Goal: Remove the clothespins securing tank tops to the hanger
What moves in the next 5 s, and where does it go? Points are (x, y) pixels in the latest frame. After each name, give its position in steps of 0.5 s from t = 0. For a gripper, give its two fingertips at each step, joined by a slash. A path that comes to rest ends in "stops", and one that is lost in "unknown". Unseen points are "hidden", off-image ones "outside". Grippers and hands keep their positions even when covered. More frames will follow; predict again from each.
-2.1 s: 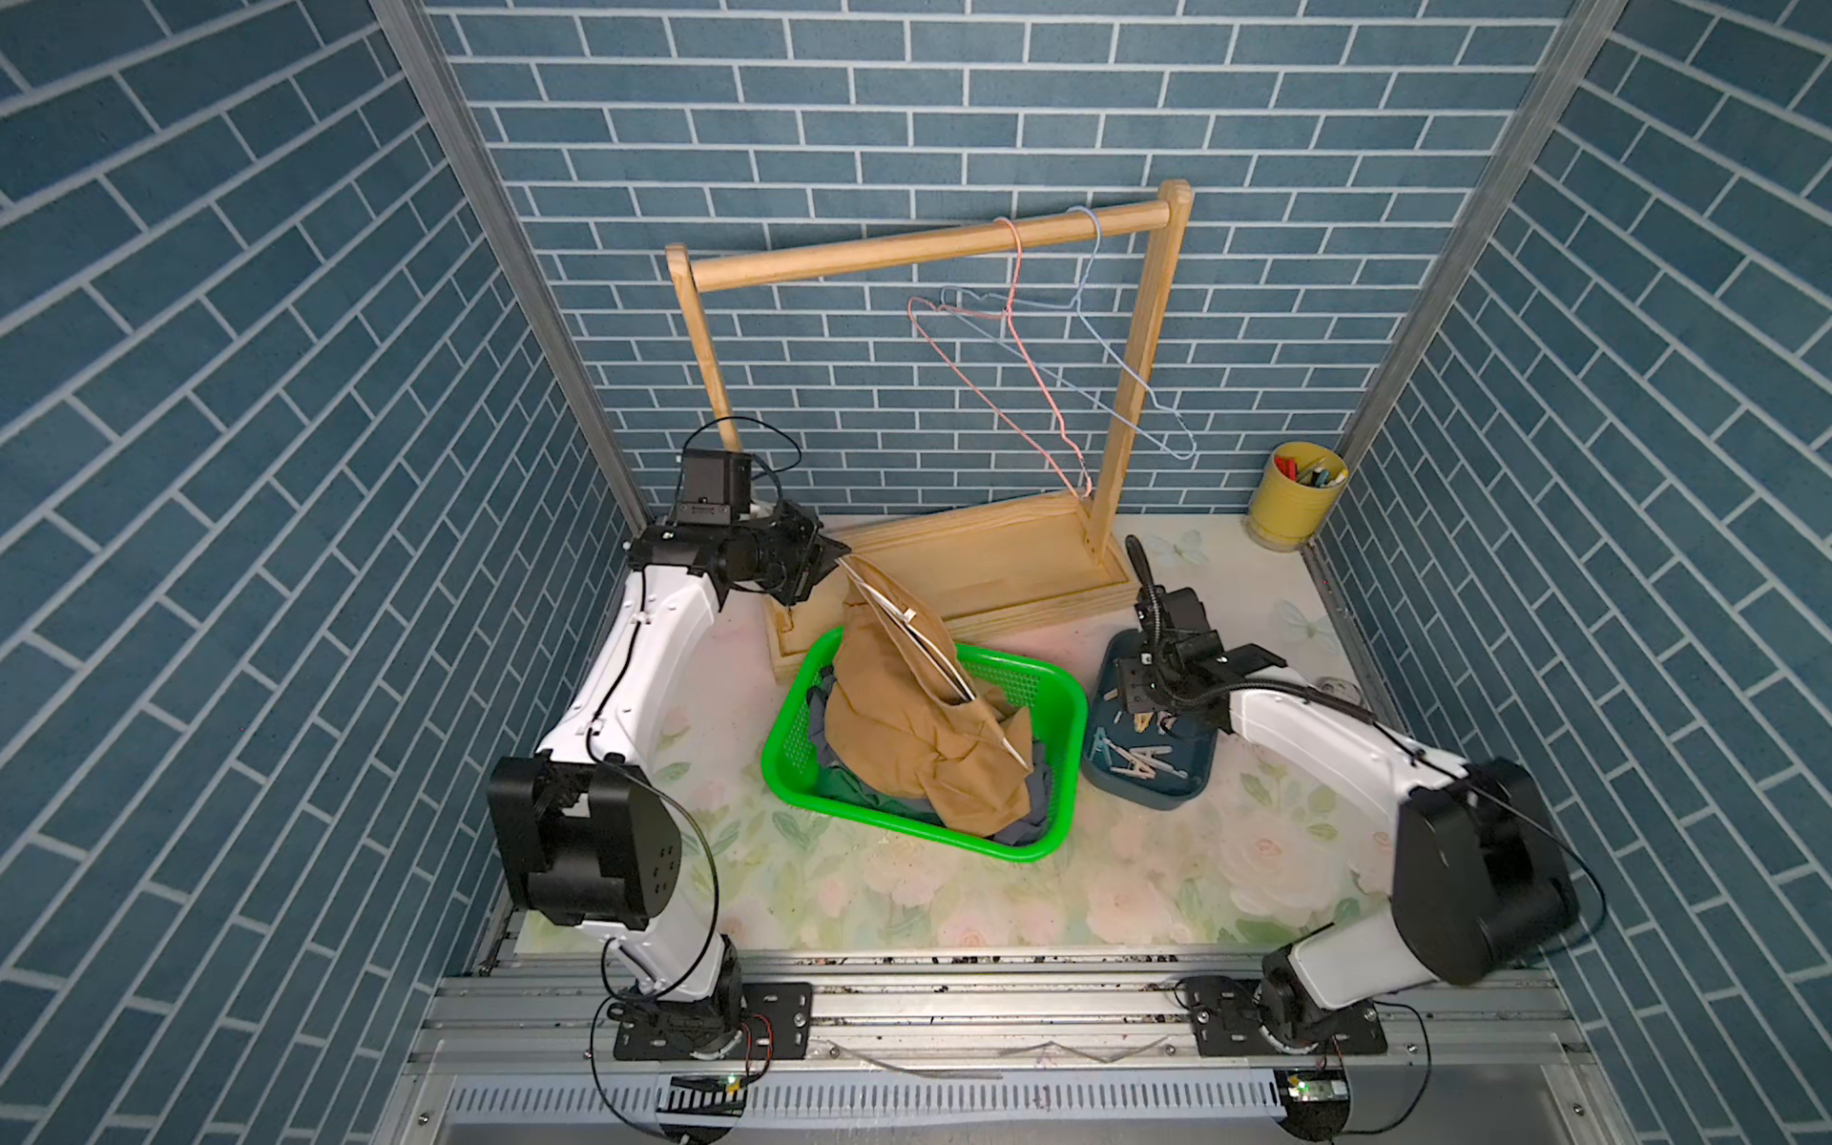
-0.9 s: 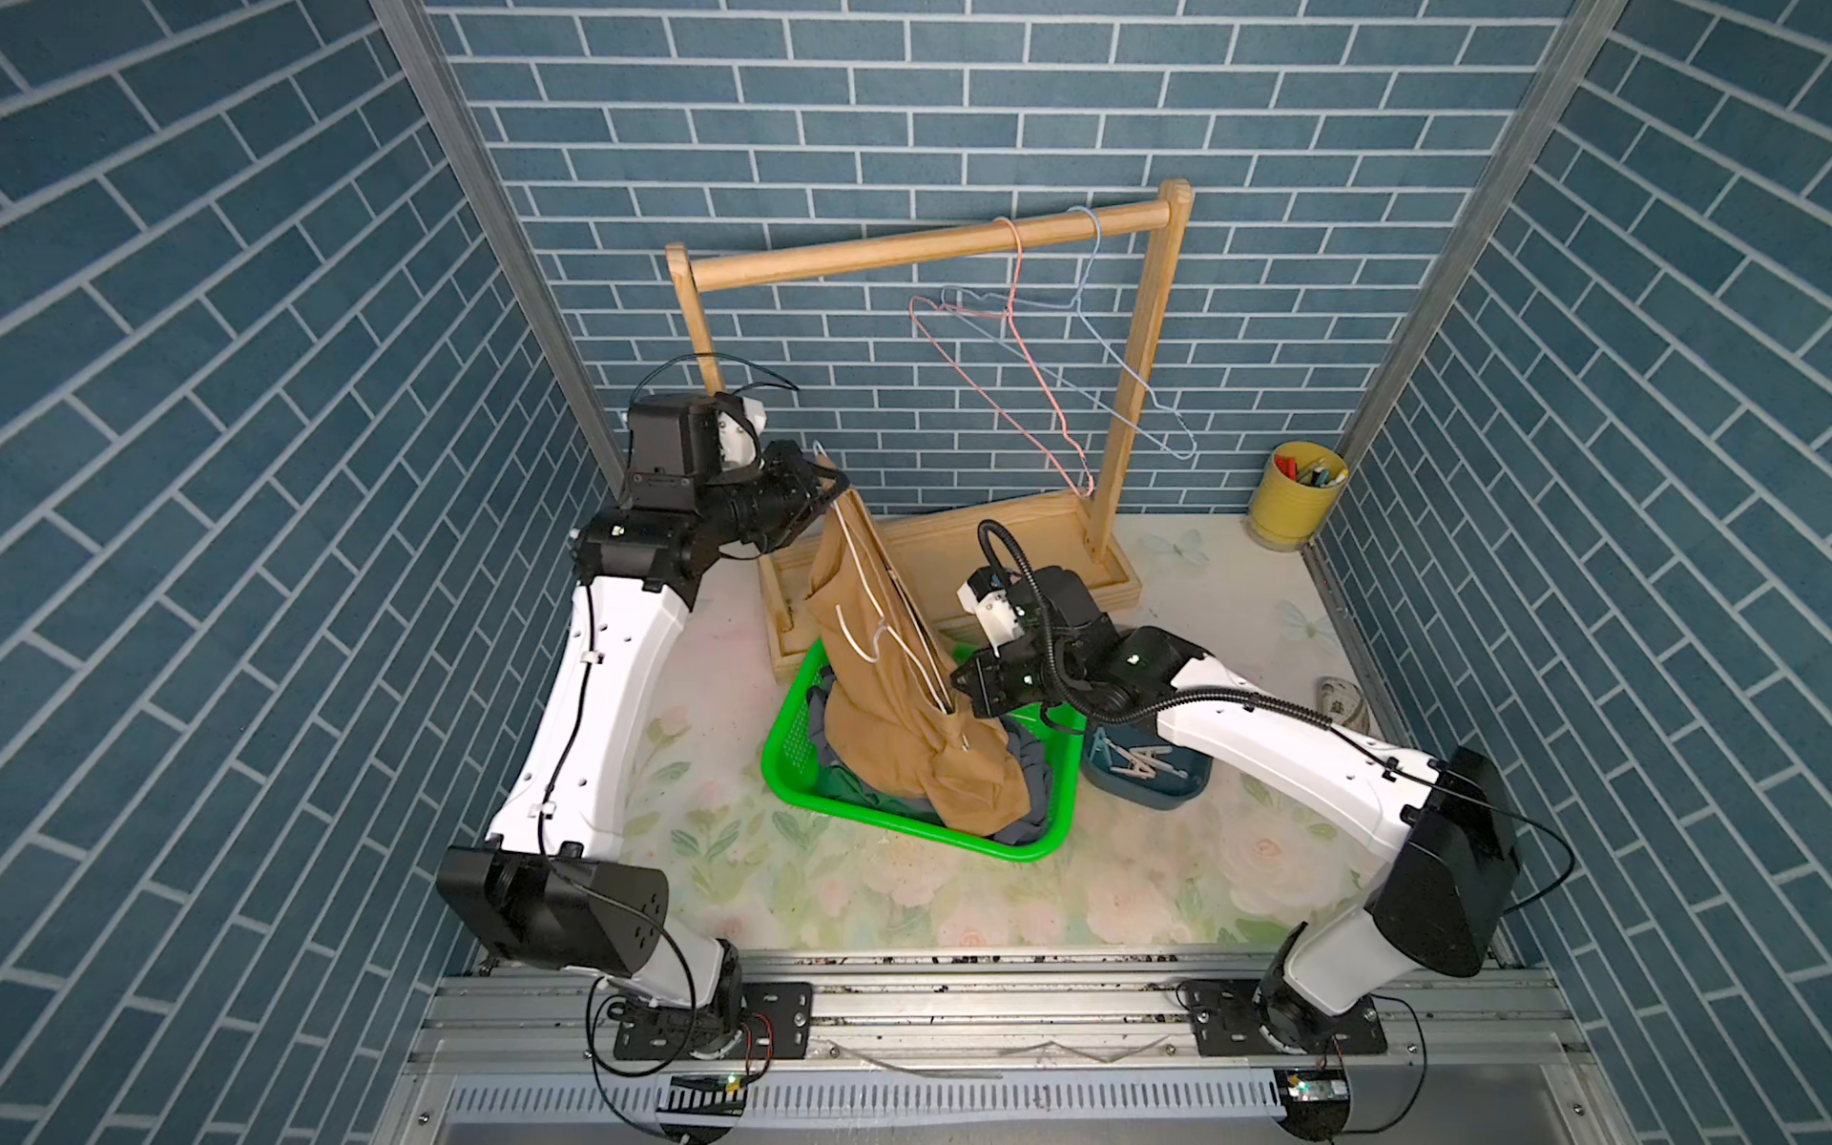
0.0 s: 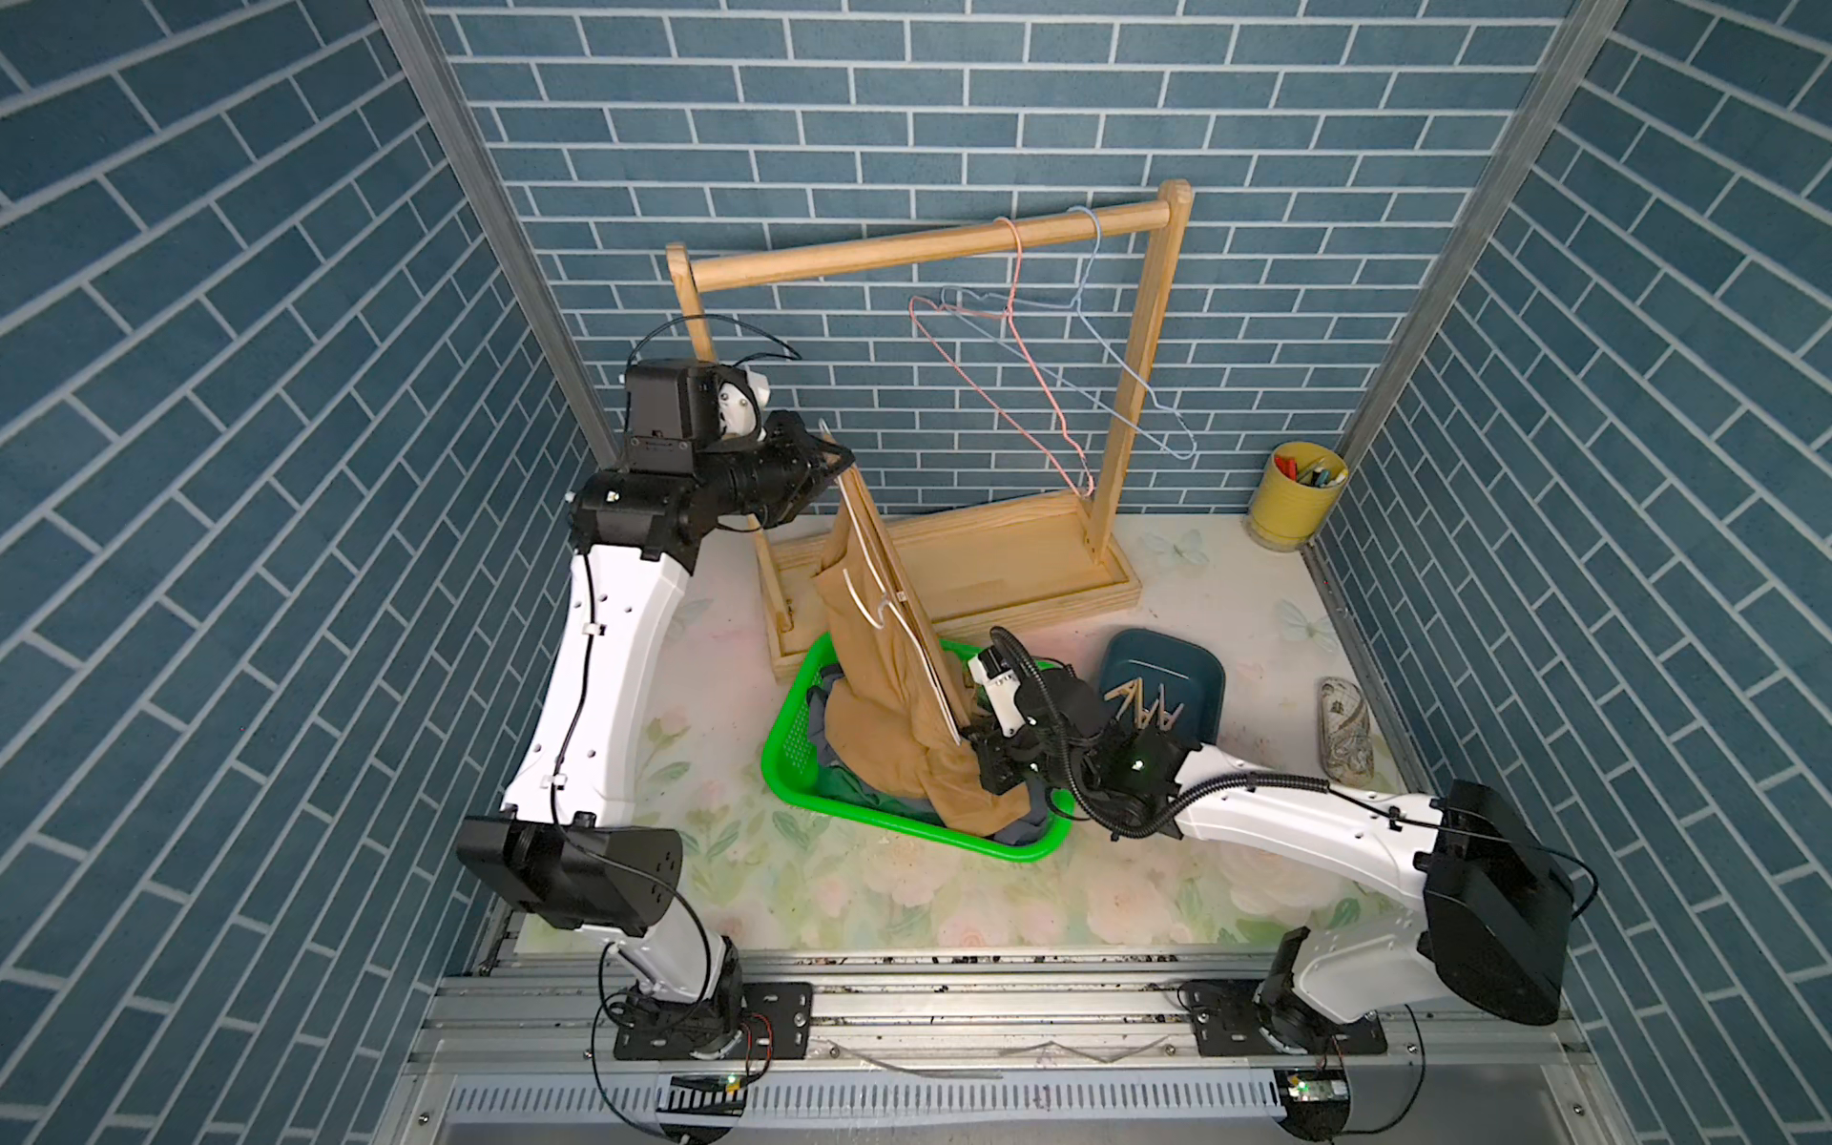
white wire hanger: (899, 607) (899, 656) (901, 680) (909, 685) (946, 702) (1051, 683) (1145, 625) (1183, 610) (1098, 540) (1019, 399) (975, 433)
tan tank top: (905, 693) (907, 704) (905, 710) (902, 715) (913, 727) (920, 734) (925, 743) (929, 754) (923, 747) stops
robot's left gripper: (847, 457)/(849, 454) (858, 514)/(859, 511) (860, 571)/(862, 568) (858, 569)/(860, 565) (845, 602)/(853, 590) (868, 658)/(887, 642) (882, 683)/(919, 663) (902, 735)/(937, 715) (830, 644)/(900, 621) (803, 677)/(872, 648) (819, 609)/(886, 578)
robot's right gripper: (964, 735)/(966, 734) (954, 717)/(968, 709) (970, 786)/(1002, 755) (957, 802)/(981, 777) (1016, 805)/(1018, 803) (1135, 804)/(1137, 802) (1252, 747)/(1254, 745) (1242, 754)/(1244, 753) (1155, 689)/(1158, 688) (1073, 526)/(1076, 525) (1016, 533)/(1018, 533)

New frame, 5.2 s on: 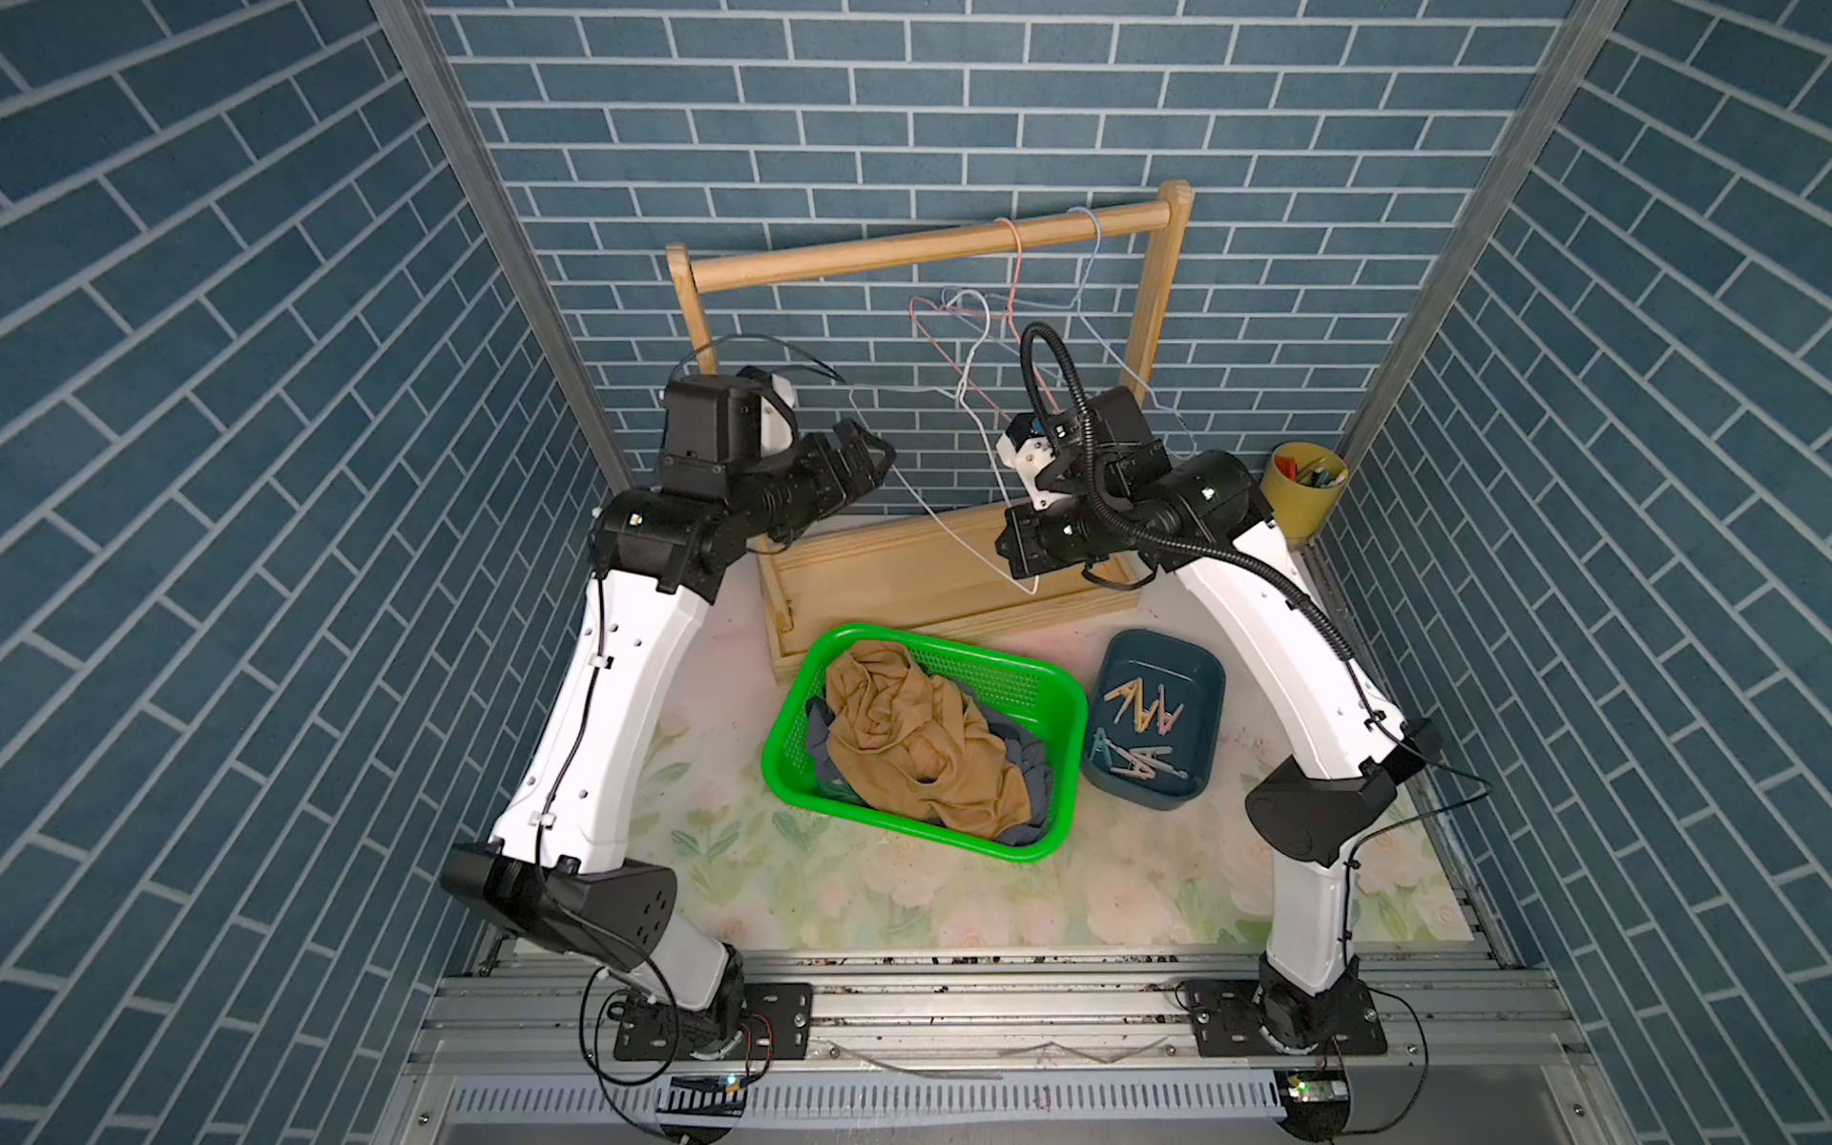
white wire hanger: (959, 452) (944, 462) (936, 467) (933, 473) (933, 480) (935, 450) (937, 412) (939, 374) stops
robot's left gripper: (831, 492)/(891, 453) (873, 432)/(886, 372) (877, 389)/(877, 362) (873, 374)/(873, 372) (864, 376)/(863, 375) (867, 399)/(862, 383) (840, 478)/(857, 403) (819, 686)/(863, 630) (812, 706)/(861, 656) (811, 707)/(861, 658) (772, 662)/(832, 627)
robot's right gripper: (998, 547)/(1000, 546) (991, 558)/(993, 557) (976, 573)/(977, 572) (976, 604)/(998, 596) (989, 608)/(1013, 597) (991, 596)/(993, 595) (1034, 573)/(1037, 572) (1023, 511)/(1026, 510) (987, 468)/(990, 467) (987, 490)/(991, 489) (1022, 544)/(1073, 527)

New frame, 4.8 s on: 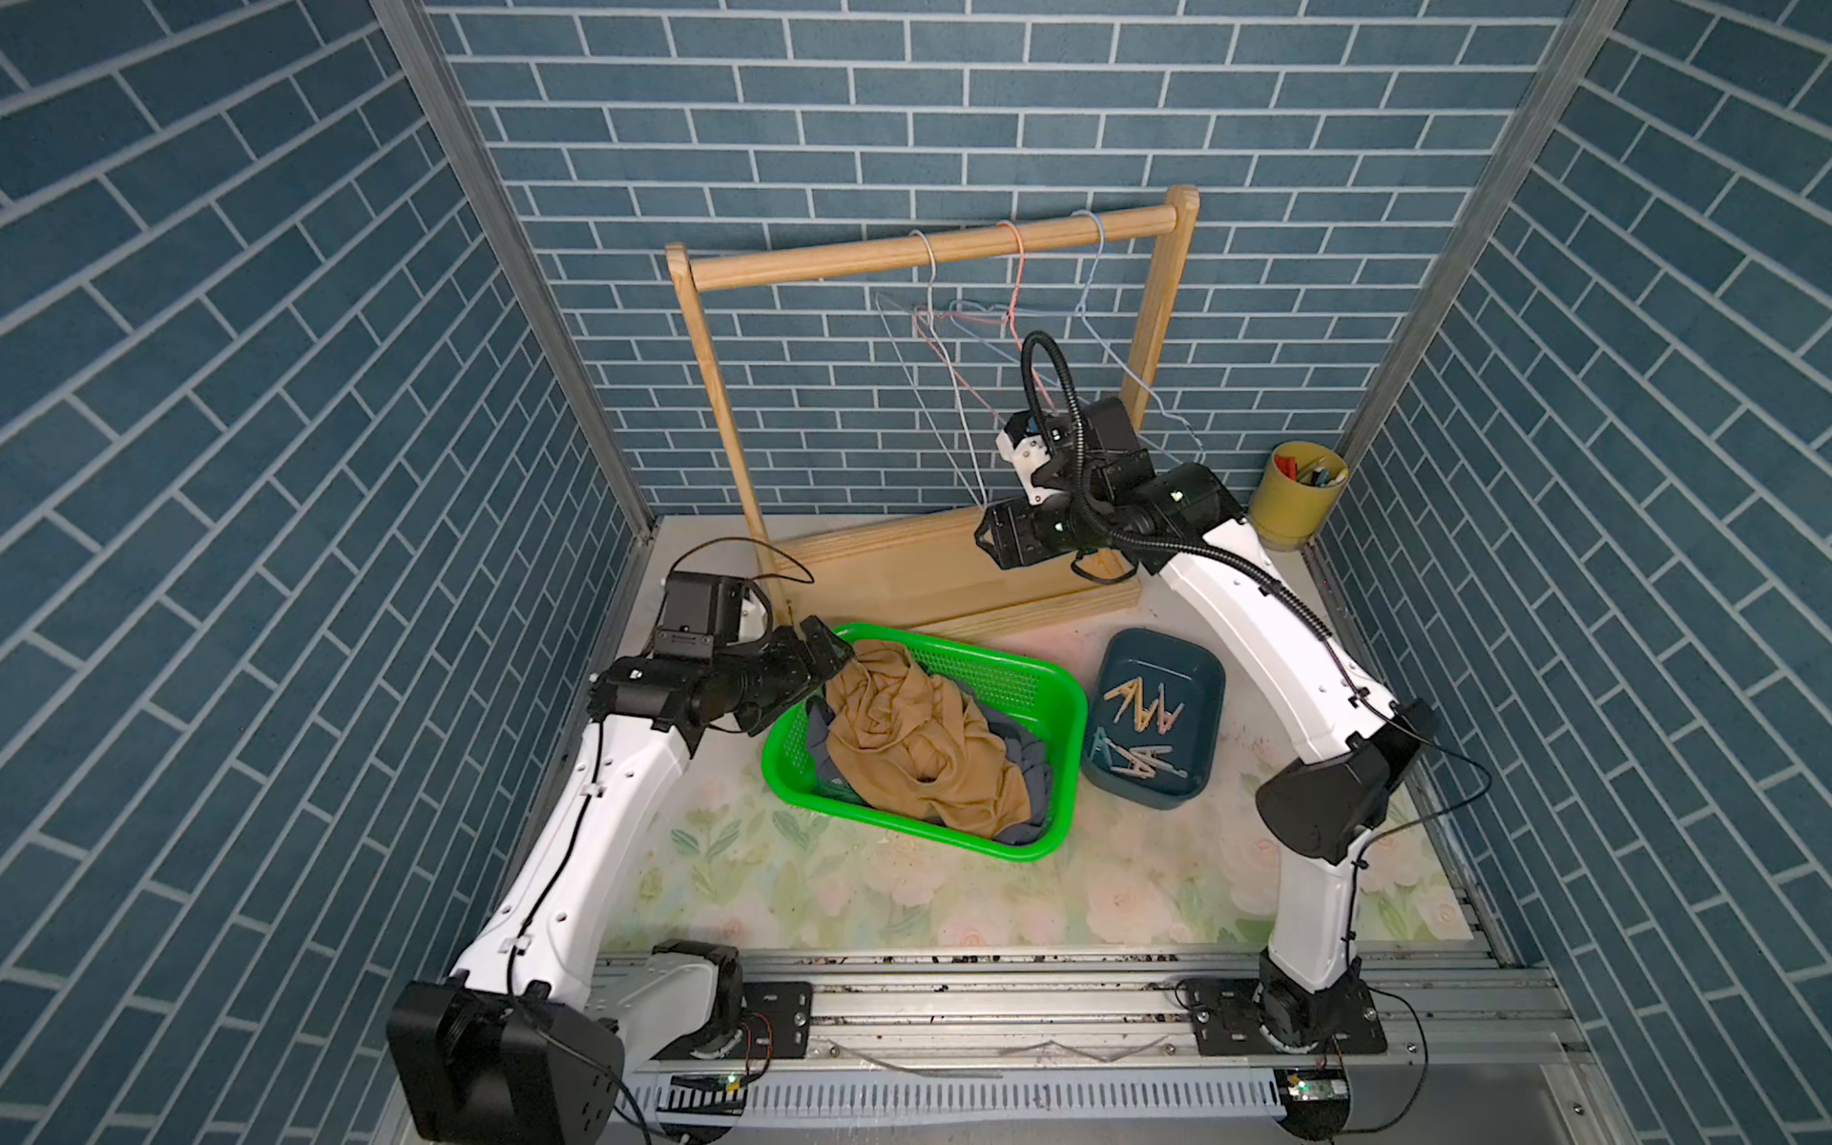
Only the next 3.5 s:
robot's left gripper: (798, 694)/(852, 652) (699, 639)/(775, 613) (671, 684)/(743, 663) (702, 654)/(772, 653) (730, 609)/(798, 620) (720, 637)/(792, 646) (721, 671)/(793, 678) (728, 644)/(798, 648)
robot's right gripper: (977, 538)/(1023, 523) (1147, 613)/(1214, 608) (1227, 683)/(1295, 695) stops

